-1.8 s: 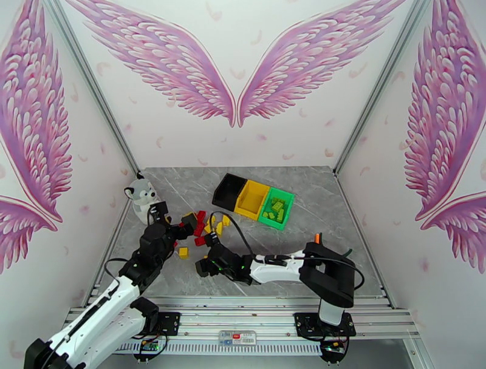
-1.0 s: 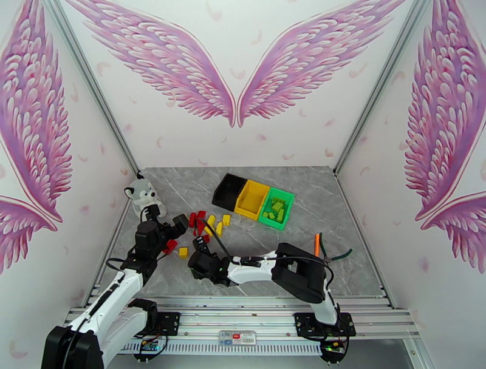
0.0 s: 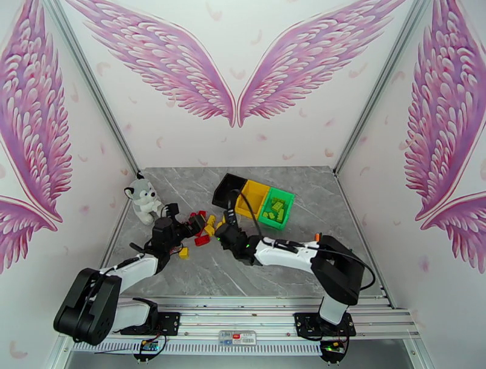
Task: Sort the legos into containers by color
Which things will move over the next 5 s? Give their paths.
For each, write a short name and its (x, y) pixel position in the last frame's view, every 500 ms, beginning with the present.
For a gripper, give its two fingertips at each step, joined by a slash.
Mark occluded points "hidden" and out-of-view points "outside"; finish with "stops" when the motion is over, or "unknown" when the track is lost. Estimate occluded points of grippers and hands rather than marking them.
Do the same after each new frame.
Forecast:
left gripper: (178, 219)/(200, 216) (200, 210)/(221, 208) (199, 207)/(220, 205) (189, 212)/(210, 208) (175, 217)/(197, 214) (169, 222)/(192, 217) (174, 222)/(196, 218) (183, 220)/(204, 218) (197, 218)/(218, 219) (200, 216)/(222, 218) (185, 215)/(207, 215)
right gripper: (217, 237)/(226, 231) (243, 202)/(252, 198) (243, 190)/(257, 187) (234, 202)/(250, 198) (220, 220)/(236, 216) (212, 231)/(226, 227) (215, 232)/(225, 227) (222, 225)/(231, 220) (237, 208)/(245, 204) (244, 197)/(254, 193) (233, 202)/(249, 198)

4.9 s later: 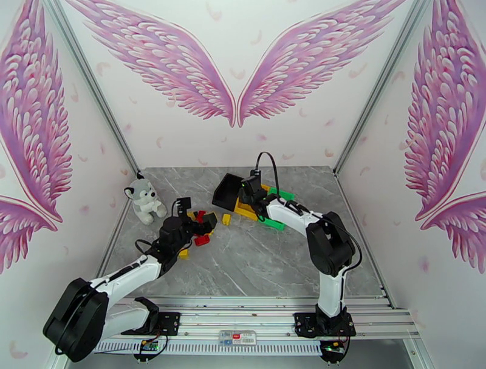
yellow square lego brick: (184, 253) (184, 253) hidden hidden hidden hidden hidden hidden hidden (252, 206) (252, 206)
left gripper: (191, 214)/(213, 215) (161, 221)/(184, 215) (148, 227)/(169, 218) (144, 228)/(165, 219) (147, 227)/(168, 218) (174, 221)/(196, 216) (209, 213)/(230, 215) (223, 210)/(243, 214) (212, 208)/(233, 212) (185, 212)/(207, 209) (175, 217)/(197, 211)
right gripper: (240, 195)/(255, 191) (207, 230)/(222, 225) (174, 263)/(189, 252) (172, 263)/(184, 254) (179, 259)/(189, 252) (214, 234)/(223, 229) (243, 206)/(252, 202) (246, 191)/(257, 188) (237, 201)/(252, 197) (216, 215)/(232, 210) (214, 218)/(229, 214)

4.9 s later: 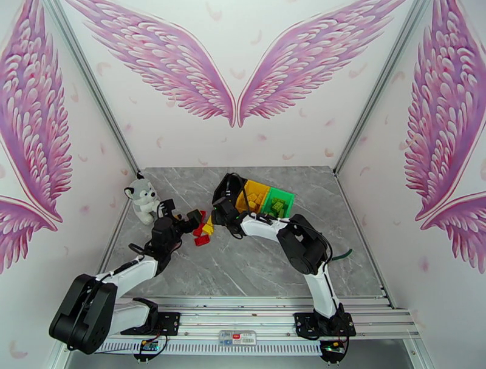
left gripper: (175, 217)/(197, 211) (172, 219)/(194, 212) (175, 219)/(196, 213) (175, 219)/(197, 214) (177, 219)/(198, 214) (185, 216)/(206, 213) (198, 210)/(219, 209) (205, 206)/(226, 205) (197, 208)/(219, 207) (179, 215)/(202, 212) (167, 221)/(190, 217)
right gripper: (213, 219)/(229, 214) (215, 217)/(229, 213) (212, 222)/(227, 217) (213, 222)/(227, 218) (217, 225)/(227, 220) (223, 221)/(232, 217) (233, 212)/(242, 207) (240, 200)/(251, 196) (232, 206)/(244, 200) (214, 222)/(226, 213) (201, 234)/(212, 224)

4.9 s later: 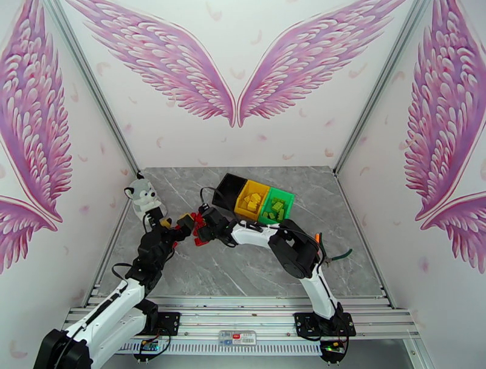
left gripper: (165, 220)/(188, 216) (176, 223)/(198, 220) (183, 216)/(205, 213) (199, 208)/(220, 207) (209, 203)/(229, 203) (197, 208)/(218, 205) (185, 212)/(206, 208) (175, 217)/(197, 212) (177, 220)/(199, 216) (188, 216)/(209, 215) (200, 211)/(221, 212)
right gripper: (200, 235)/(212, 224) (208, 230)/(215, 224) (216, 232)/(223, 226) (232, 208)/(240, 203) (242, 191)/(251, 187) (227, 203)/(238, 197) (213, 214)/(226, 208) (207, 216)/(220, 210) (208, 218)/(218, 212) (221, 209)/(230, 204) (236, 197)/(246, 193)

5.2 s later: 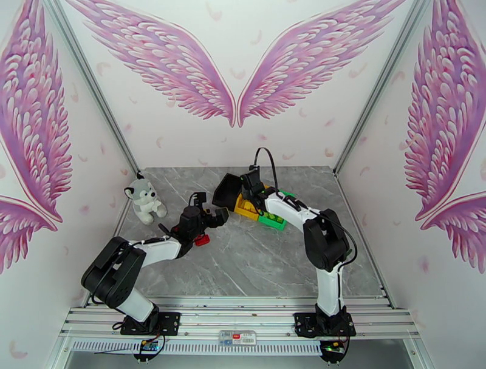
left gripper: (205, 210)/(226, 210) (201, 210)/(222, 210) (189, 215)/(211, 216) (175, 226)/(198, 228) (164, 236)/(187, 236) (164, 235)/(183, 236) (176, 236)/(191, 240) (182, 239)/(193, 244) (186, 236)/(195, 242) (201, 217)/(211, 222) (223, 188)/(234, 192)
right gripper: (242, 192)/(253, 188) (239, 203)/(254, 198) (227, 227)/(244, 219) (228, 236)/(248, 228) (230, 242)/(250, 232) (235, 247)/(254, 235) (237, 248)/(256, 235) (237, 248)/(256, 236) (238, 247)/(257, 236) (239, 242)/(259, 232) (249, 243)/(271, 235)

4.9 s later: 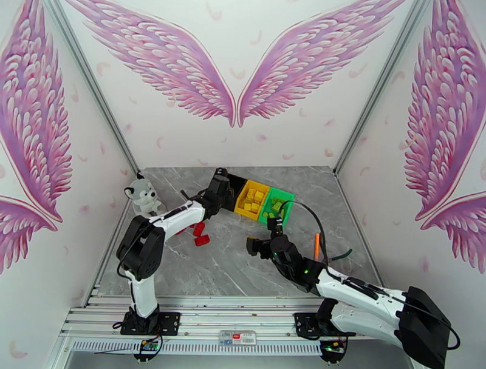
left gripper: (222, 190)/(232, 194) (227, 183)/(239, 187) (212, 203)/(227, 208) (193, 232)/(212, 236) (200, 240)/(215, 245) (206, 240)/(218, 247) (210, 237)/(220, 243) (215, 221)/(225, 226) (221, 193)/(232, 197) (226, 186)/(239, 190) (224, 189)/(239, 194)
right gripper: (248, 243)/(269, 235) (257, 245)/(278, 238) (251, 252)/(271, 243) (235, 257)/(253, 244) (233, 255)/(251, 243) (233, 254)/(252, 242) (234, 254)/(253, 242) (237, 251)/(256, 240) (242, 243)/(262, 234) (244, 239)/(265, 231) (246, 240)/(267, 232)

